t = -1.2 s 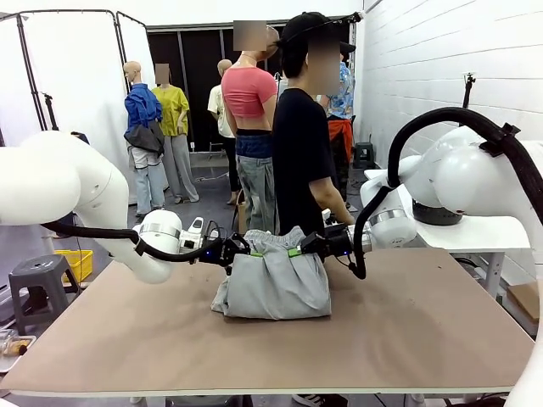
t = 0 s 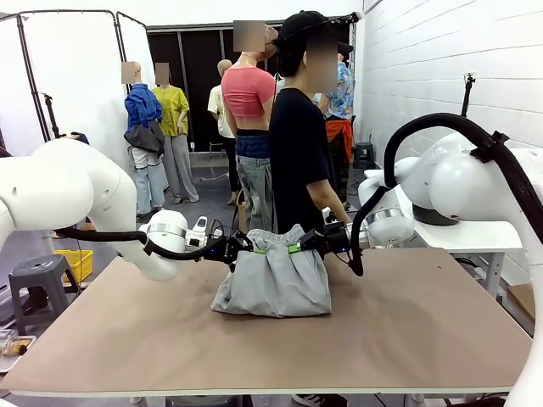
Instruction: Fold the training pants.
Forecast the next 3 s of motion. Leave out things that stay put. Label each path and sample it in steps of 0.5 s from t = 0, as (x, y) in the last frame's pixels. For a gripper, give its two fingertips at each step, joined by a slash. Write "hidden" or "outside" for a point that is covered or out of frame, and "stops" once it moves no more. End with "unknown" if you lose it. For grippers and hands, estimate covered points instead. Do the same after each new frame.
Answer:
robot's left gripper: (266, 254)/(266, 256) (268, 251)/(267, 253) (266, 259)/(266, 261) (262, 258)/(259, 267) (251, 245)/(244, 266) (235, 231)/(226, 257) (235, 233)/(226, 260)
robot's right gripper: (289, 253)/(288, 251) (290, 250)/(289, 249) (289, 259)/(288, 257) (298, 262)/(294, 255) (314, 258)/(304, 242) (328, 248)/(316, 231) (328, 252)/(316, 234)

